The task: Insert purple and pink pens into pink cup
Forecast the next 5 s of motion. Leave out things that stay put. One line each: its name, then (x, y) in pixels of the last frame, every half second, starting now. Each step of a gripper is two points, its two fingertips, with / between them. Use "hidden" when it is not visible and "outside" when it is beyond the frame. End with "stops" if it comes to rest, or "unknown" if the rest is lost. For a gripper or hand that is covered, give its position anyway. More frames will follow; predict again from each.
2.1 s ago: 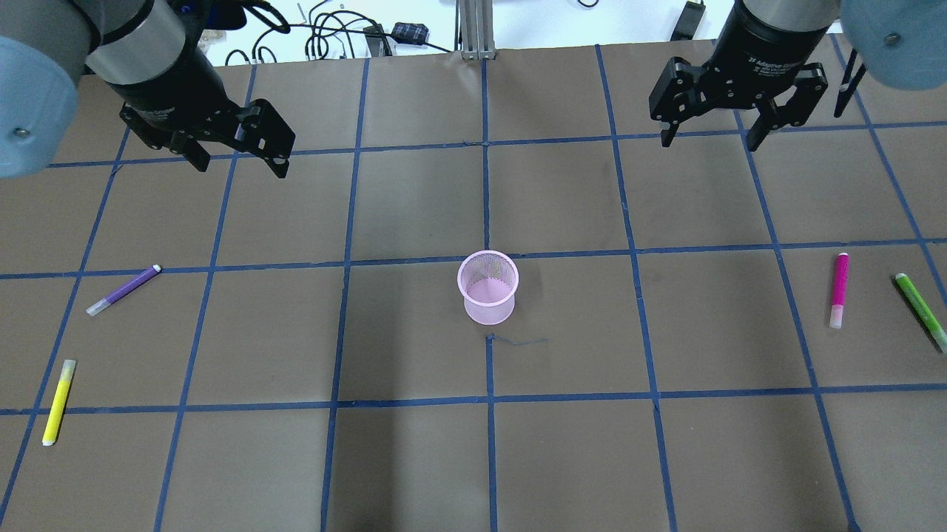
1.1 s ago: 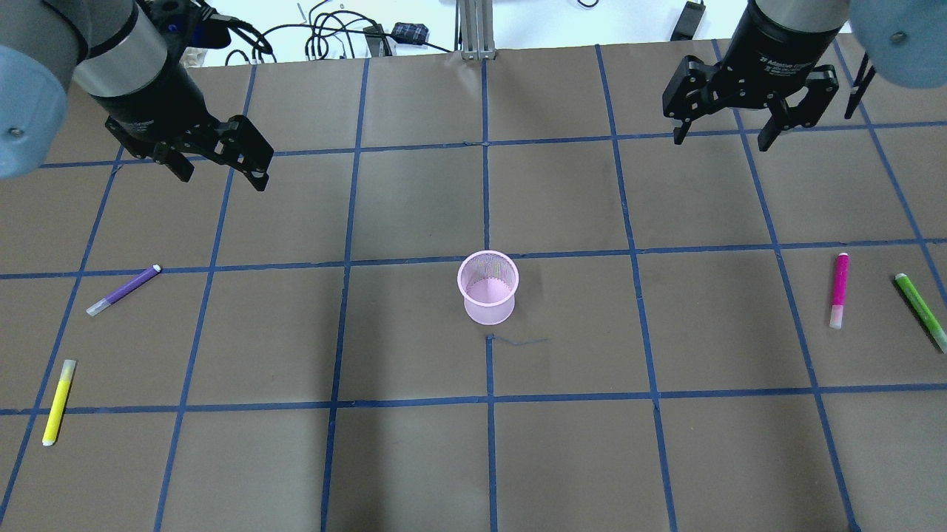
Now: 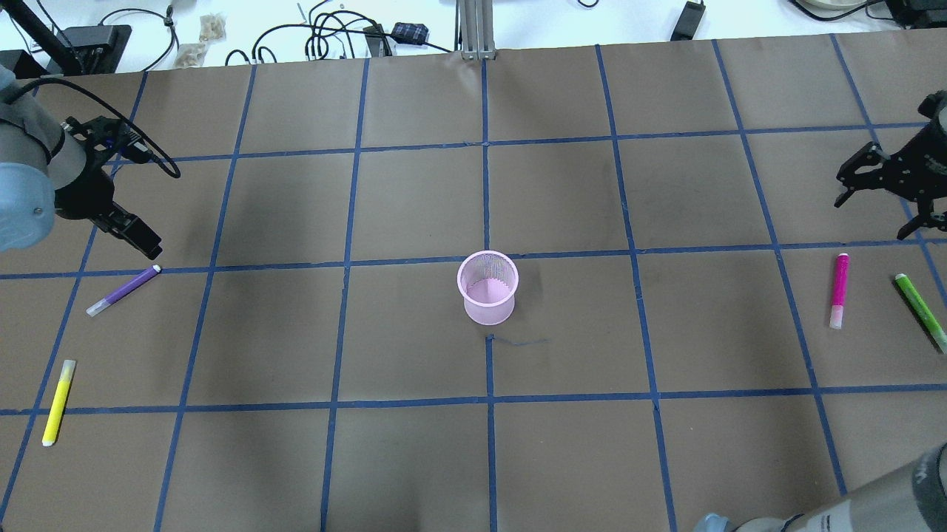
purple pen: (124, 290) (124, 290) (124, 290) (124, 290) (124, 290) (124, 290) (124, 290) (121, 286) (119, 276) (128, 261) (139, 246)
pink pen: (839, 290) (839, 290) (838, 289) (831, 287) (770, 250) (706, 210) (605, 206) (531, 238) (506, 259) hidden hidden
robot's left gripper: (113, 229)/(157, 254) (103, 250)/(144, 273) (97, 267)/(136, 288) (107, 257)/(138, 285) (123, 249)/(145, 282) (130, 262)/(151, 294) (133, 262)/(153, 293) (142, 273)/(148, 282) (137, 262)/(144, 271) (148, 245)/(155, 254) (157, 235)/(165, 243)
robot's right gripper: (839, 203)/(897, 233) (828, 241)/(880, 271) (823, 255)/(864, 279) (834, 267)/(844, 273) (843, 230)/(854, 236) (755, 172)/(765, 178) (620, 179)/(629, 187) (545, 212)/(553, 220) (535, 229)/(543, 237) (532, 230)/(541, 238) (520, 231)/(533, 242)

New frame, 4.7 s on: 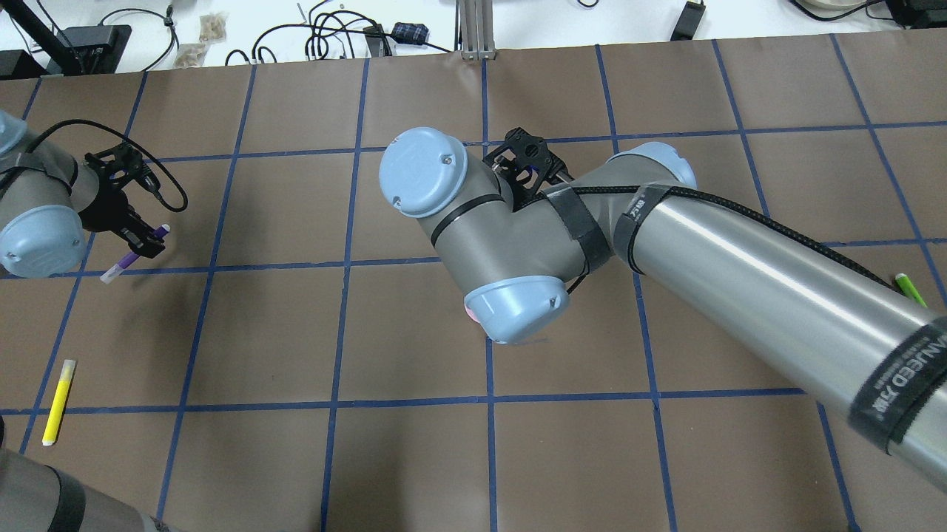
purple pen: (136, 254) (141, 239) (172, 218) (256, 191) (349, 186) (400, 198) (443, 225) (466, 236) (481, 245) (487, 256) (489, 268)
robot's left gripper: (155, 238)/(162, 247) (158, 230)/(166, 239) (181, 199)/(189, 208) (272, 167)/(283, 172) (358, 161)/(370, 167) (406, 172)/(419, 178) (455, 200)/(469, 206) (471, 206)/(484, 212) (484, 217)/(497, 222) (491, 227)/(503, 233) (488, 227)/(507, 236)
robot's right gripper: (529, 231)/(537, 238) (511, 224)/(539, 249) (534, 175)/(574, 202) (650, 128)/(715, 150) (681, 169)/(757, 183) (668, 194)/(747, 204) (677, 190)/(758, 199) (678, 198)/(760, 207) (677, 205)/(759, 214) (676, 225)/(758, 233) (676, 226)/(757, 235)

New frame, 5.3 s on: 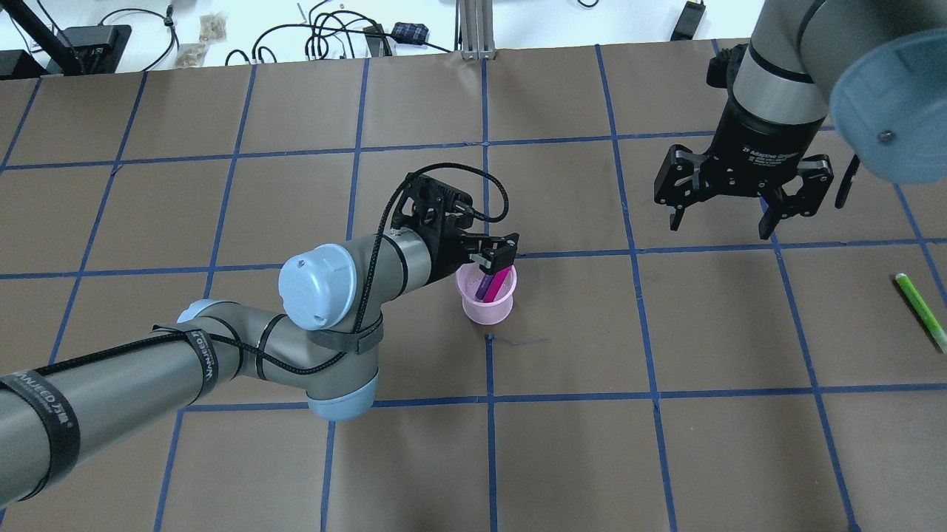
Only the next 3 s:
robot's left gripper: (477, 220)/(514, 237) (452, 178)/(498, 191) (367, 156)/(422, 161) (254, 175)/(322, 177) (214, 178)/(288, 181) (208, 188)/(285, 188) (210, 189)/(286, 189)
robot's right gripper: (676, 225)/(757, 234) (676, 222)/(758, 231) (677, 223)/(760, 227) (681, 225)/(764, 220) (681, 219)/(764, 215) (665, 215)/(747, 218) (661, 214)/(743, 218)

